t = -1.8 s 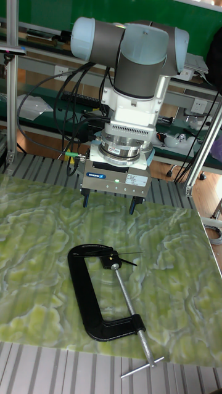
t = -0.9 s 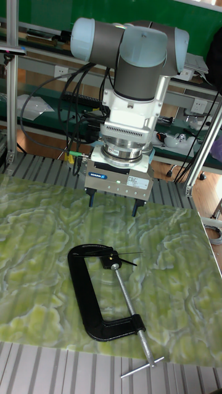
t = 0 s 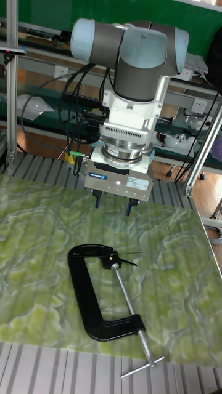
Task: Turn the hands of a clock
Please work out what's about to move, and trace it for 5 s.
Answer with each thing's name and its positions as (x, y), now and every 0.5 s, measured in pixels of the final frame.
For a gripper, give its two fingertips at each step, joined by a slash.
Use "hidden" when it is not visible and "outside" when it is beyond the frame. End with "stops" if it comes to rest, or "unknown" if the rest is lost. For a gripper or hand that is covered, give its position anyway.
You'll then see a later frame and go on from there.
robot gripper: (97, 208)/(127, 215) (104, 210)/(119, 214) (108, 212)/(113, 213) (108, 212)/(114, 214) (108, 212)/(114, 214) (108, 213)/(114, 214) (108, 213)/(113, 214) (107, 213)/(113, 215) (109, 212)/(114, 213) (111, 212)/(117, 213) (105, 225)/(111, 226)

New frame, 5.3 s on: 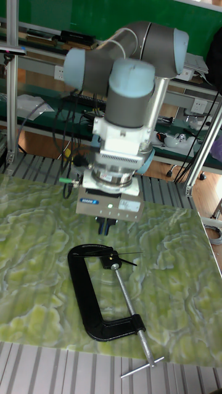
robot gripper: (100, 234)/(106, 235) (92, 252)/(98, 253) (86, 267)/(91, 268) (86, 272)/(91, 273) (85, 270)/(89, 271) (83, 265)/(88, 266) (81, 262)/(86, 263) (80, 262)/(85, 262) (82, 263)/(87, 263) stops

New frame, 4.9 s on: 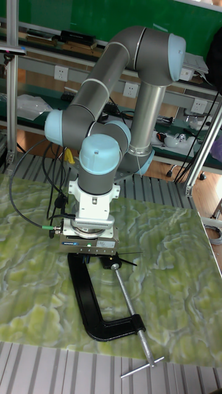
long black clock hand: (93, 256) (94, 255) (94, 254) (95, 253) (95, 253) stops
robot gripper: (84, 263)/(88, 263) (84, 261)/(88, 261) (84, 258)/(89, 258) (85, 256)/(90, 256) (86, 254)/(91, 254) (87, 252)/(92, 253) (86, 254)/(90, 255) (84, 257)/(89, 257) (83, 260)/(88, 260) (80, 257)/(85, 258) (78, 255)/(82, 256)

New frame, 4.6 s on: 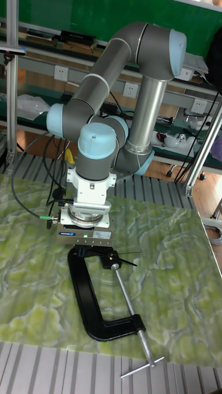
long black clock hand: (95, 252) (96, 252) (96, 251) (97, 250) (99, 248) (100, 247) (102, 246) (105, 245) (106, 245) (107, 245) (108, 244)
robot gripper: (79, 256)/(84, 257) (77, 255)/(82, 256) (76, 254)/(80, 255) (78, 250)/(83, 251) (81, 248)/(85, 248) (83, 246)/(88, 246) (86, 244)/(91, 244) (91, 242)/(95, 243) (93, 241)/(98, 241) (95, 241)/(100, 241) (97, 241)/(102, 241)

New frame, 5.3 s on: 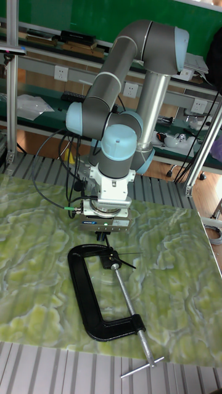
robot gripper: (98, 241)/(103, 241) (99, 240)/(104, 241) (100, 240)/(105, 241) (101, 240)/(105, 241) (101, 240)/(106, 241) (101, 240)/(106, 240) (102, 240)/(106, 240) (103, 239)/(108, 240) (105, 239)/(109, 240) (103, 239)/(108, 239) (102, 238)/(107, 239)

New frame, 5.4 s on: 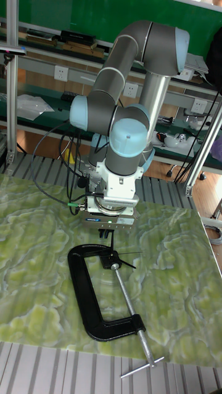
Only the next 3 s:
robot gripper: (101, 238)/(106, 238) (103, 248)/(108, 249) (105, 258)/(110, 259) (107, 266)/(113, 266) (110, 268)/(115, 268) (111, 267)/(116, 268) (112, 267)/(117, 267)

